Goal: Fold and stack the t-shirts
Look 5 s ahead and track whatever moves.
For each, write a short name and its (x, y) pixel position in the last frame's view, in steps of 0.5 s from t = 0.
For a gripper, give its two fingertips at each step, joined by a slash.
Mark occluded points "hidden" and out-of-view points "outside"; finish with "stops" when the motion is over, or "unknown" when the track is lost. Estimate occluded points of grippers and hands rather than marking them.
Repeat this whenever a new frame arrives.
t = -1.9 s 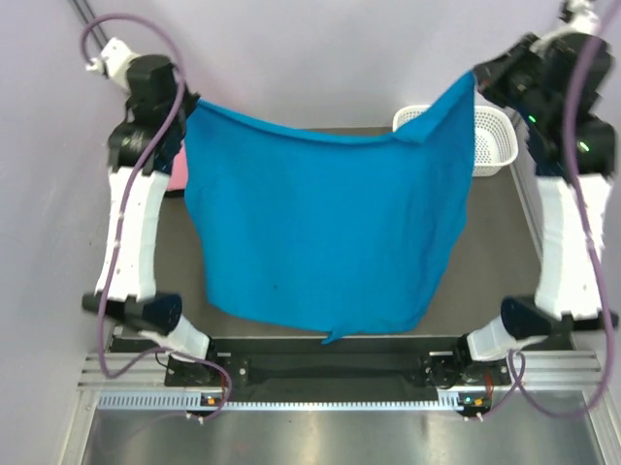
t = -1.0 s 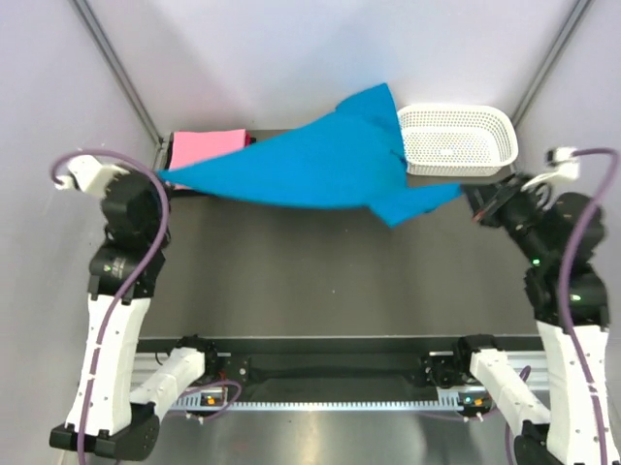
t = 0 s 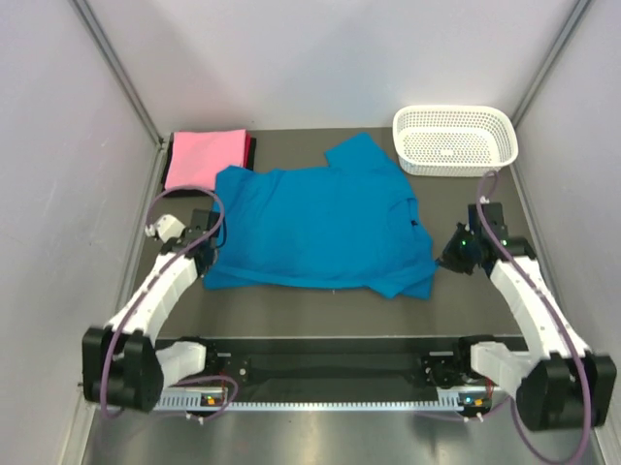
robot's left gripper: (200, 264)/(200, 264) (205, 249)/(205, 249) (207, 246)/(207, 246) (207, 242)/(207, 242) (208, 241)/(208, 241) (212, 229)/(225, 219) (248, 252)/(260, 244) (240, 257)/(253, 248) (230, 260)/(243, 252) stops
robot's right gripper: (439, 261)/(439, 261) (431, 223)/(431, 223) (424, 206)/(424, 206) (419, 208)/(419, 208) (418, 197)/(418, 197) (397, 205)/(406, 208) (377, 228)/(386, 234) (373, 230)/(382, 236) (380, 236)/(389, 243) (376, 238)/(381, 242) (363, 210)/(364, 210)

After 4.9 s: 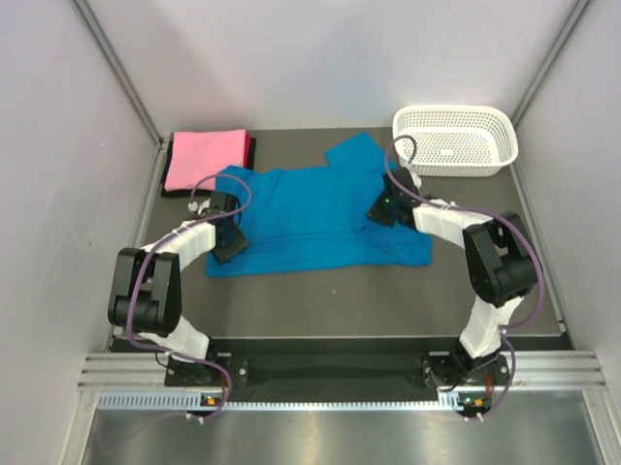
blue t-shirt: (322, 211) (322, 211) (322, 211) (322, 211) (324, 213) (328, 218) (340, 223) (343, 227) (343, 227) (343, 234) (342, 244)
robot's left gripper: (229, 260)/(242, 251) (226, 260)/(239, 252) (223, 267)/(234, 257) (217, 274)/(226, 266) (208, 272)/(216, 264) (199, 269)/(209, 260) (204, 263)/(213, 255) (225, 276)/(235, 267) (225, 288)/(232, 281) (224, 285)/(224, 285) (218, 297)/(219, 296)
robot's right gripper: (367, 215)/(368, 216) (369, 211)/(378, 214) (414, 250)/(423, 257) (425, 255)/(433, 260) (435, 260)/(435, 260) (442, 268)/(442, 268) (457, 275)/(457, 275) (461, 281)/(461, 281) (460, 283)/(460, 283) (464, 290)/(464, 290) (464, 300)/(464, 301)

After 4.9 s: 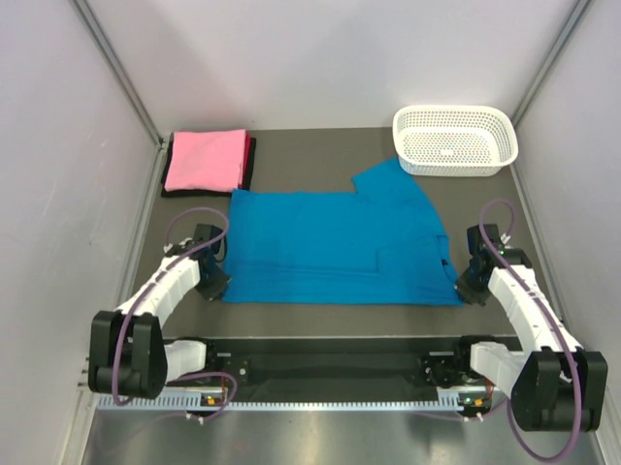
robot's left gripper: (220, 296)/(220, 296) (216, 260)/(226, 251) (234, 222)/(247, 214) (228, 190)/(240, 186) (230, 198)/(241, 196) (237, 193)/(237, 193) (241, 195)/(241, 195) stops
robot's right gripper: (465, 300)/(465, 300) (459, 264)/(466, 269) (400, 213)/(410, 214) (397, 168)/(408, 168) (393, 168)/(403, 168) (388, 160)/(399, 160) (373, 157)/(383, 157) (365, 170)/(374, 174) (364, 169)/(372, 174) (361, 171)/(369, 173) (349, 176)/(358, 176)

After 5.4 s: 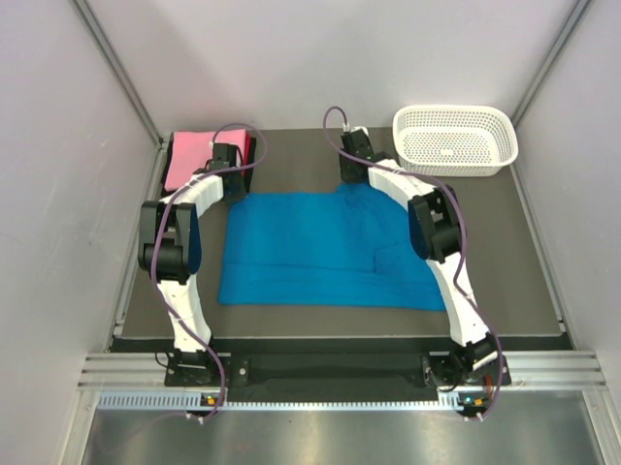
blue t-shirt: (339, 246) (340, 246) (340, 246) (340, 246) (340, 246) (341, 244) (340, 245) (339, 250) (338, 255) (338, 259) (338, 262)
robot's left gripper: (238, 199)/(238, 199) (236, 199)/(236, 199) (235, 199)/(235, 199) (235, 199)/(235, 199) (237, 198)/(237, 198) (235, 194)/(235, 194) (234, 192)/(234, 192) (234, 198)/(234, 198) (227, 210)/(227, 210) (222, 221)/(222, 221) (222, 234)/(222, 234)
robot's right gripper: (345, 180)/(353, 179) (359, 166)/(369, 165) (369, 159)/(380, 158) (369, 164)/(377, 164) (377, 161)/(377, 161) (401, 142)/(401, 142) (406, 151)/(406, 151) (416, 158)/(416, 158) (427, 190)/(427, 190) (436, 215)/(436, 215) (438, 228)/(438, 228)

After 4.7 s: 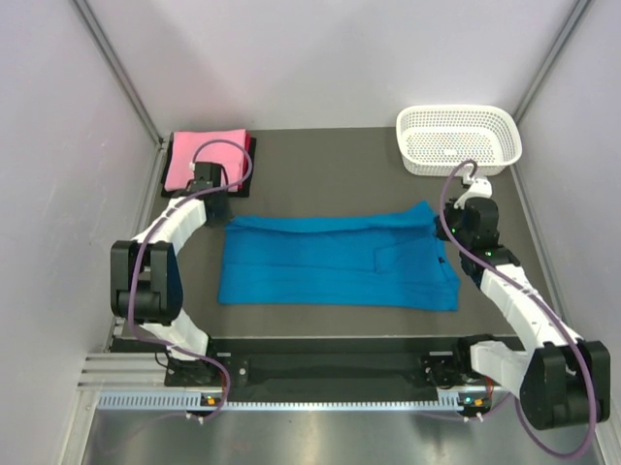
robot's left gripper: (225, 223)/(225, 223) (221, 239)/(221, 239) (210, 245)/(220, 241) (208, 249)/(219, 244) (216, 253)/(224, 245) (218, 249)/(221, 245) (220, 249)/(220, 249) (219, 263)/(219, 263) (224, 231)/(228, 227) (225, 234)/(229, 232) (218, 227)/(222, 223)
robot's right gripper: (438, 218)/(438, 218) (437, 242)/(437, 242) (433, 254)/(433, 254) (433, 257)/(433, 257) (433, 258)/(433, 258) (433, 259)/(433, 259) (440, 256)/(440, 256) (441, 267)/(441, 267) (433, 254)/(437, 255) (425, 269)/(427, 270) (415, 249)/(422, 251)

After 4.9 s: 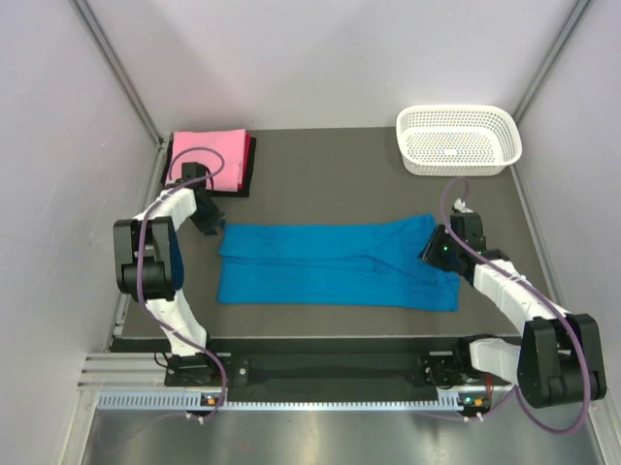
robot's left gripper: (217, 232)/(222, 229) (238, 227)/(243, 222) (242, 229)/(248, 225) (243, 229)/(248, 226) (264, 234)/(271, 231) (343, 264)/(350, 263) (360, 269)/(369, 268) (365, 272)/(372, 271) (374, 269)/(374, 269) (376, 266)/(376, 266) (376, 270)/(381, 269)
robot's right gripper: (420, 256)/(427, 259) (387, 235)/(396, 235) (384, 244)/(394, 243) (378, 248)/(387, 247) (368, 278)/(376, 277) (412, 257)/(420, 260) (438, 275)/(444, 279) (430, 277)/(436, 282) (431, 277)/(432, 278) (428, 277)/(432, 280) (430, 282)/(433, 284)

